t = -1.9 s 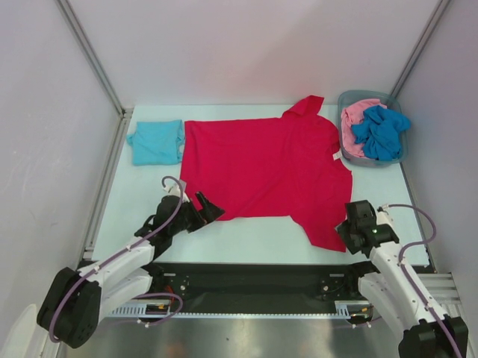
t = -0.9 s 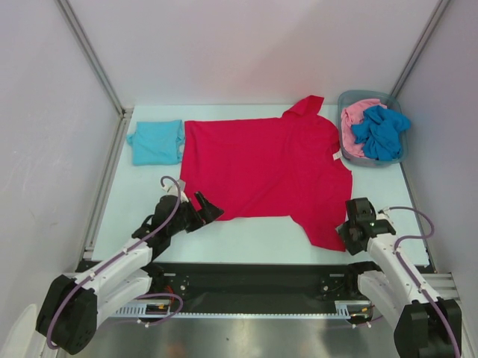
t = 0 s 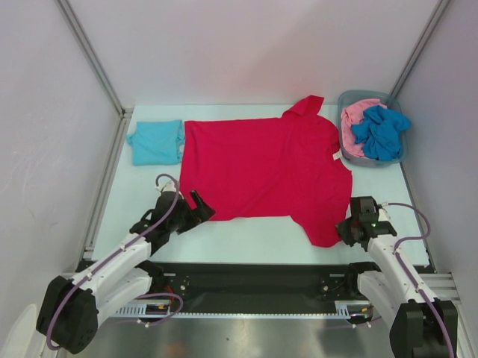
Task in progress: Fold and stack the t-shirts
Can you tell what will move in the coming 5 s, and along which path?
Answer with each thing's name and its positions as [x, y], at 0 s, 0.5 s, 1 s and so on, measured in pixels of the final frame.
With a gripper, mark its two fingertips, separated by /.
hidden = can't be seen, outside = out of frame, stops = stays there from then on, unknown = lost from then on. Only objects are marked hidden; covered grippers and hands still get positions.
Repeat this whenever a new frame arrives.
robot's left gripper: [194, 221]/[213, 211] [180, 225]/[198, 212] [180, 223]/[195, 210] [186, 222]/[191, 218] [178, 226]/[195, 212] [179, 219]/[196, 205] [183, 214]/[199, 200] [190, 216]/[191, 215] [189, 217]/[189, 217] [189, 221]/[189, 221] [183, 205]/[183, 205]
robot's right gripper: [338, 229]/[341, 234] [339, 228]/[341, 233] [338, 227]/[341, 231] [339, 229]/[339, 229] [337, 224]/[346, 238] [340, 226]/[350, 241] [337, 219]/[346, 232] [340, 228]/[340, 228] [339, 225]/[339, 225] [342, 219]/[342, 219] [344, 214]/[344, 214]

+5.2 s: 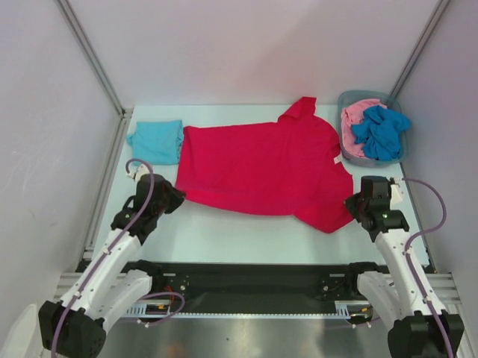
red t-shirt: [270, 168] [268, 157] stops
robot's left gripper: [183, 194]/[183, 194] [185, 175]/[185, 175] [187, 167]/[187, 167] [191, 156]/[191, 156] [183, 165]/[201, 150] [195, 139]/[212, 124] [217, 122]/[229, 108] [218, 124]/[229, 111] [205, 138]/[222, 126] [203, 135]/[220, 124] [200, 144]/[218, 132]
robot's right gripper: [347, 202]/[347, 202] [342, 179]/[342, 179] [341, 168]/[341, 168] [338, 152]/[338, 152] [336, 147]/[340, 154] [317, 113]/[321, 120] [313, 107]/[317, 112] [292, 113]/[296, 118] [297, 129]/[303, 133] [309, 107]/[314, 113] [296, 114]/[301, 119]

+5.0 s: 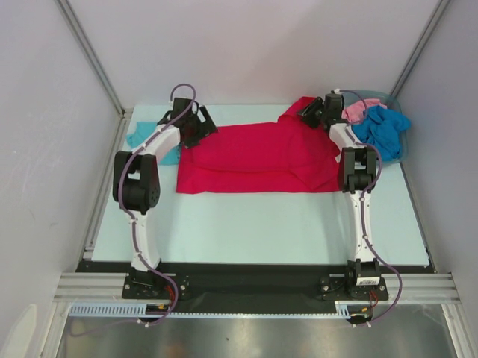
robot's left gripper: [200, 143]/[218, 132] [199, 149]/[218, 138] [191, 141]/[209, 130] [189, 126]/[208, 117] [178, 130]/[198, 123] [183, 133]/[202, 125] [187, 135]/[205, 127] [182, 133]/[201, 126] [185, 137]/[203, 129] [186, 139]/[205, 131] [196, 127]/[215, 119]
robot's right gripper: [297, 114]/[301, 119] [290, 116]/[292, 120] [290, 121]/[292, 124] [296, 125]/[299, 128] [298, 118]/[300, 120] [299, 112]/[301, 115] [300, 113]/[302, 115] [298, 112]/[303, 119] [291, 108]/[295, 116] [286, 116]/[291, 123] [294, 105]/[301, 111]

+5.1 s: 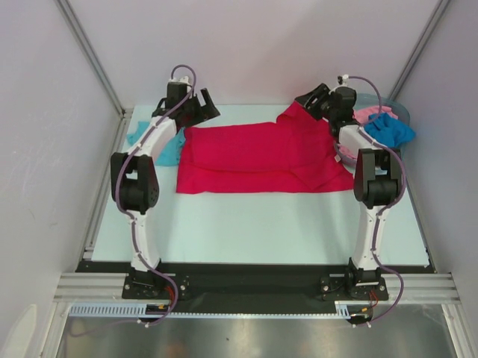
robot's left gripper: [200, 122]/[219, 114] [210, 145]/[229, 139] [212, 149]/[232, 144] [213, 148]/[233, 143] [211, 150]/[231, 145] [208, 182]/[229, 175] [199, 201]/[218, 190] [200, 198]/[218, 186] [203, 191]/[215, 177] [206, 187]/[217, 174] [211, 188]/[215, 182]
robot's right gripper: [296, 100]/[303, 107] [296, 131]/[304, 138] [303, 142]/[310, 150] [321, 143]/[328, 152] [338, 147]/[345, 157] [325, 159]/[333, 170] [328, 186]/[336, 197] [332, 192]/[339, 204] [332, 183]/[336, 195] [332, 180]/[335, 191] [333, 189]/[333, 189]

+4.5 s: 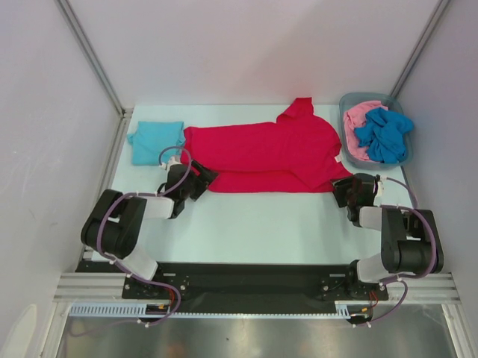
red t-shirt: [268, 155] [268, 155] [268, 155] [269, 164] [265, 177] stops
robot's left gripper: [206, 187]/[217, 174] [211, 188]/[215, 182] [213, 192]/[214, 191] [212, 203]/[212, 203] [202, 220]/[202, 219] [196, 226]/[206, 217] [206, 184]/[223, 170] [212, 162]/[229, 149] [220, 149]/[235, 138] [217, 156]/[233, 145] [197, 161]/[214, 149]
robot's right gripper: [332, 180]/[335, 191] [333, 189]/[333, 189] [333, 189]/[333, 189] [331, 190]/[331, 190] [336, 207]/[336, 207] [335, 211]/[337, 215] [329, 156]/[331, 161] [305, 140]/[308, 144] [281, 142]/[284, 146] [283, 121]/[287, 125] [293, 126]/[296, 131]

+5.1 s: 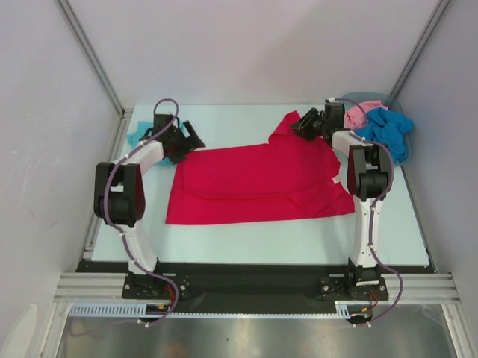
red t-shirt: [263, 179] [263, 179] [263, 179] [263, 179] [263, 179] [263, 179] [263, 179] [263, 179] [262, 179] [261, 180] [262, 189]
robot's left gripper: [186, 158]/[204, 146] [175, 155]/[193, 145] [181, 155]/[198, 145] [185, 150]/[202, 141] [185, 151]/[202, 143] [187, 153]/[199, 147] [193, 152]/[193, 152] [191, 155]/[191, 155] [187, 141]/[187, 141] [179, 148]/[179, 148] [176, 168]/[176, 168]
robot's right gripper: [290, 127]/[294, 132] [289, 128]/[292, 132] [288, 127]/[292, 131] [290, 130]/[293, 134] [287, 131]/[290, 135] [276, 130]/[278, 132] [281, 134]/[281, 134] [284, 135]/[284, 135] [291, 120]/[291, 120] [299, 130]/[299, 130] [307, 150]/[307, 150]

